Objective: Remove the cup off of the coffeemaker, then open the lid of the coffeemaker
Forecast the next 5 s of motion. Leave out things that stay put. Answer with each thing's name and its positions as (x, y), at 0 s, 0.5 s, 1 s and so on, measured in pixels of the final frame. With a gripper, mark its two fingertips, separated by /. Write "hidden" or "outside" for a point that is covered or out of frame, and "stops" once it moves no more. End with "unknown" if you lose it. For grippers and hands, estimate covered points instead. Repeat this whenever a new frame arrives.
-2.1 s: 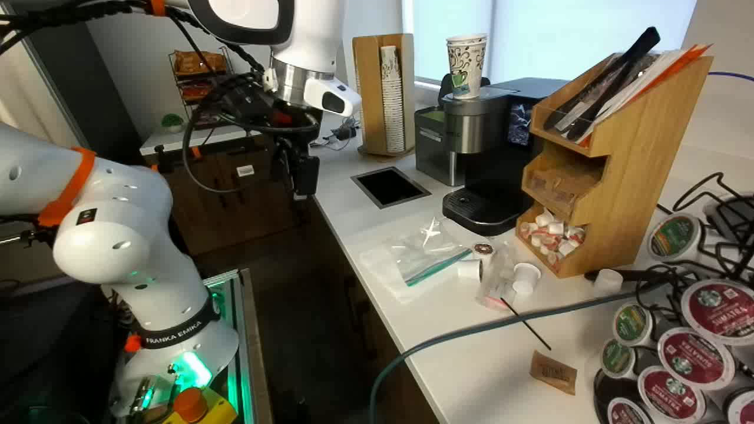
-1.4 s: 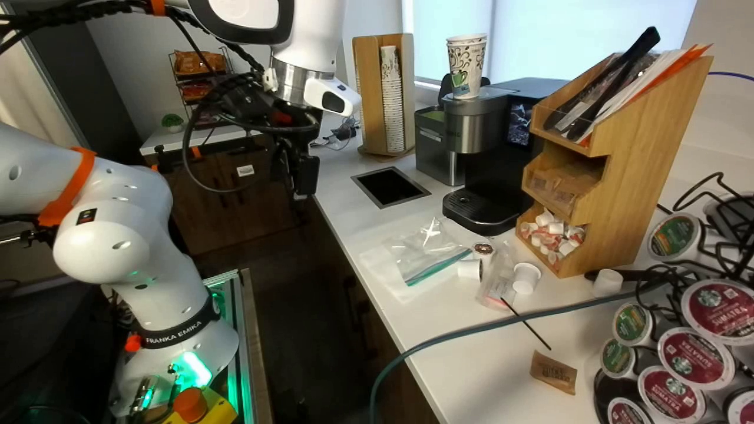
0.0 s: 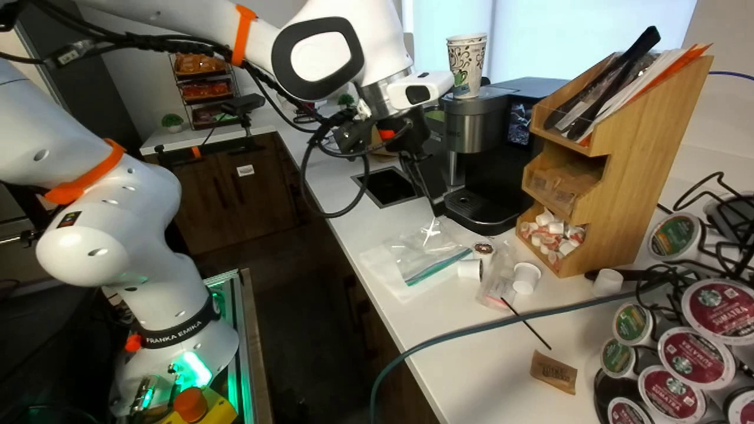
gripper: (441, 214)/(423, 197) (473, 220)/(452, 205) (478, 159)/(453, 153) (460, 90)/(433, 91) (451, 85)/(424, 84) (452, 57)/(425, 57) (461, 18)/(434, 18) (461, 19)/(434, 19) (466, 9)/(439, 10) outside/(462, 2) (481, 17)/(465, 18)

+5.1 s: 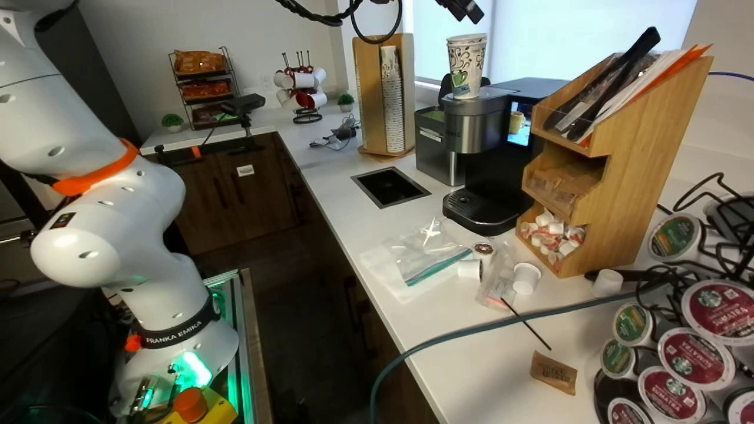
patterned paper cup: (467, 67) (467, 67) (470, 65) (477, 56) (477, 34) (478, 48) (476, 87) (469, 191) (501, 220) (554, 248) (567, 236)
gripper: (481, 19)/(465, 18) (490, 37)/(478, 30) (490, 52)/(486, 48) (489, 40)/(488, 39) outside (478, 8)/(479, 8) (479, 56)/(480, 56) (467, 170)/(469, 169) (494, 205)/(495, 203) (575, 240)/(575, 238) (569, 225)/(570, 223)

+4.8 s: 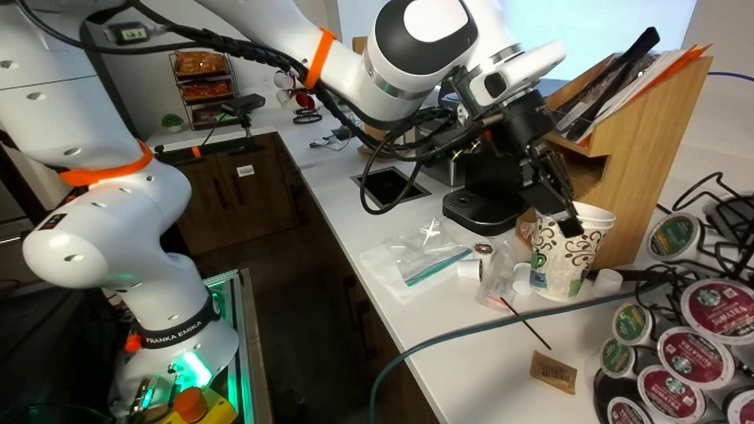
patterned paper cup: (569, 251) (580, 227) (607, 232) (586, 245) (570, 259) (570, 265) stops
gripper: (578, 235)/(578, 233) (594, 217)/(594, 215) (620, 220)/(620, 218) (589, 242)/(589, 240) (574, 257)/(575, 255) (570, 262)/(572, 257) (572, 254)/(579, 231) (555, 182)/(547, 157) (486, 167)/(471, 146) (491, 137)/(466, 131) (479, 139)/(452, 137)

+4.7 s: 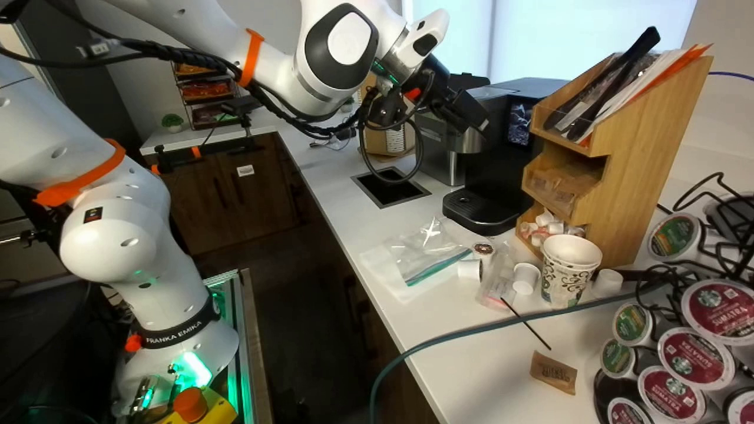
gripper: (491, 135)/(466, 131) (452, 138)/(425, 138) (436, 110)/(401, 123) (435, 110)/(401, 123) (435, 110)/(401, 123) (435, 110)/(401, 123) (435, 108)/(401, 122) (443, 96)/(408, 120) (453, 83)/(419, 113) (462, 81)/(433, 114) (460, 81)/(435, 114)

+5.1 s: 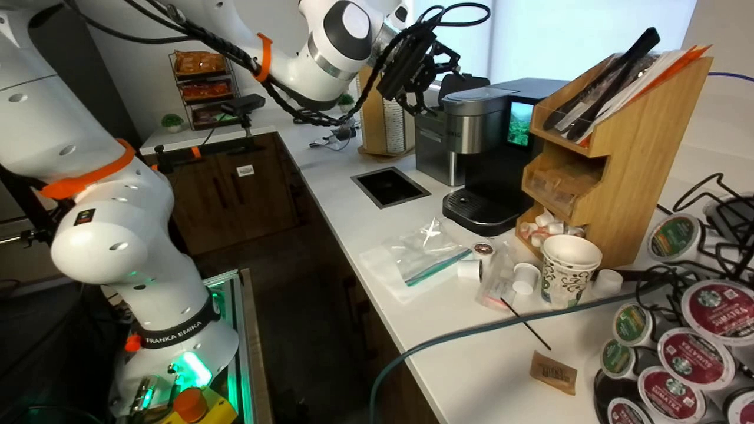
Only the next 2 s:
silver and black coffeemaker lid: (476, 99) (476, 99) (476, 98) (479, 83) (496, 71)
gripper: (463, 81)/(437, 114) (474, 78)/(449, 111) (476, 72)/(452, 106) (486, 23)/(465, 64) (493, 2)/(473, 46)

